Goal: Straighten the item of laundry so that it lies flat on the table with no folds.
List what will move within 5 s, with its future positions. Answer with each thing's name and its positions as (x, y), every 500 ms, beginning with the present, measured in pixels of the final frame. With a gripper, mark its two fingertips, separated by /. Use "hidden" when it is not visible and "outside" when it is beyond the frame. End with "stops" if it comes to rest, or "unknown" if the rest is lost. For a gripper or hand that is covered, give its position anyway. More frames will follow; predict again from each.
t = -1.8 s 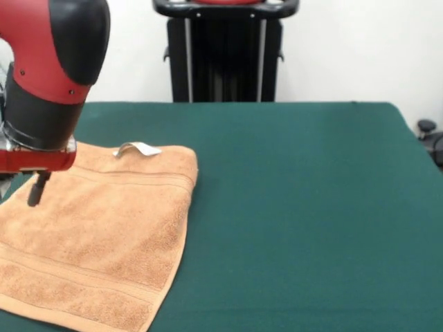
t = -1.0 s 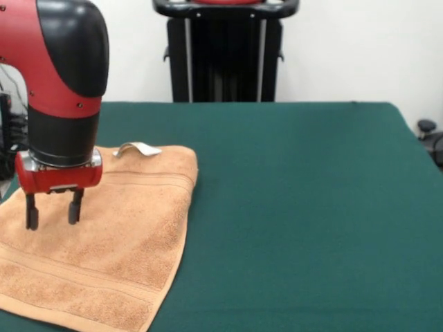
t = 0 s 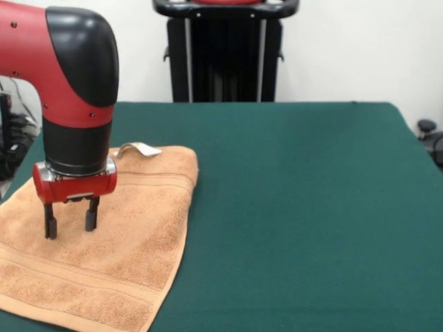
orange towel: (86, 232) (86, 232) (86, 232) (86, 232) (85, 233) (84, 233) (84, 233) (83, 234) (80, 235) (74, 237) (71, 238)
gripper: (89, 233)/(61, 238) (89, 233)/(61, 238) (91, 232)/(65, 238) (90, 232)/(66, 238) (85, 230)/(61, 236) (80, 230)/(56, 236) (80, 230)/(55, 237) (78, 231)/(54, 237) (76, 231)/(52, 238) (57, 232)/(32, 239) (48, 230)/(22, 235)

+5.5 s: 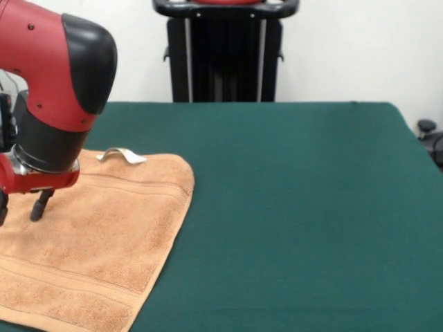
gripper: (34, 222)/(6, 226) (41, 217)/(12, 221) (74, 200)/(45, 204) (106, 211)/(77, 216) (119, 210)/(92, 216) (135, 195)/(109, 202) (148, 189)/(122, 197) (158, 193)/(132, 201) (163, 195)/(137, 203) (170, 204)/(144, 212) (187, 216)/(162, 224)

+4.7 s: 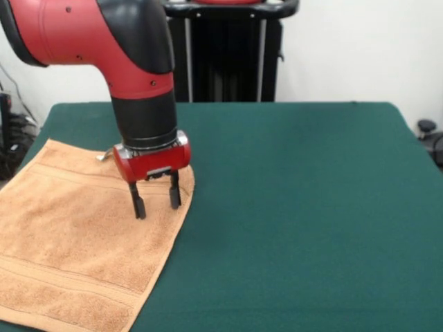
orange towel: (72, 239) (73, 240) (74, 240) (74, 241) (78, 242) (87, 245) (92, 247) (99, 248) (120, 245) (154, 237) (167, 231)
gripper: (176, 209)/(150, 217) (187, 218)/(163, 225) (187, 219)/(163, 226) (186, 222)/(161, 229) (187, 222)/(161, 231) (201, 232)/(175, 240) (203, 235)/(177, 243) (210, 239)/(183, 246) (234, 230)/(208, 237) (263, 203)/(239, 212) (271, 192)/(248, 201)

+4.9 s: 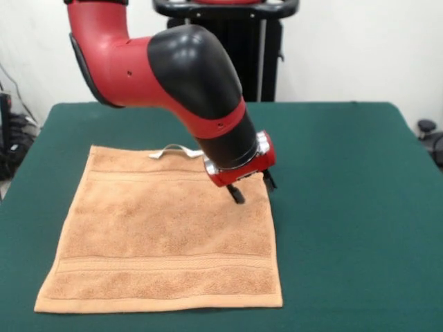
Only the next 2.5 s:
gripper: (271, 192)/(249, 201) (271, 191)/(248, 200) (266, 188)/(243, 195) (235, 198)/(210, 203) (192, 184)/(163, 187) unknown

